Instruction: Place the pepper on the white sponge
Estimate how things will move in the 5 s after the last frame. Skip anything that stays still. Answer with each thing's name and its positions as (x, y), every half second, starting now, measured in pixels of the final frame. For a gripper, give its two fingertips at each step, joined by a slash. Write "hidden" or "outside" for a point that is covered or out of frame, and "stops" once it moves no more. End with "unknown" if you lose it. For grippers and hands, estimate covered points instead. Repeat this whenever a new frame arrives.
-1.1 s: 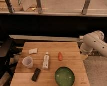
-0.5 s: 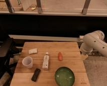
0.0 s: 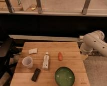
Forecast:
robot's right gripper: (82, 61)/(79, 51) (82, 61)/(79, 51) (80, 60)/(77, 50) (77, 58)/(76, 49) (69, 53)/(73, 46) (67, 53)/(72, 47) (63, 54)/(67, 48) (60, 54)/(65, 49) (59, 55)/(65, 51) (58, 57)/(63, 53) (59, 57)/(61, 55)

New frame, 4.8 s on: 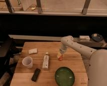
red pepper: (60, 57) (60, 55) (55, 49) (46, 45) (42, 45) (39, 46) (36, 46) (34, 45) (33, 47) (33, 49) (34, 49)
robot's right gripper: (58, 58)/(63, 54) (59, 55)/(60, 55) (56, 49)/(56, 49) (45, 43)/(45, 43) (44, 44)/(44, 43) (39, 47)/(39, 46) (36, 45)/(36, 45) (34, 44)/(35, 44) (33, 46)/(33, 46) (31, 50)/(33, 47) (32, 51)/(35, 46)

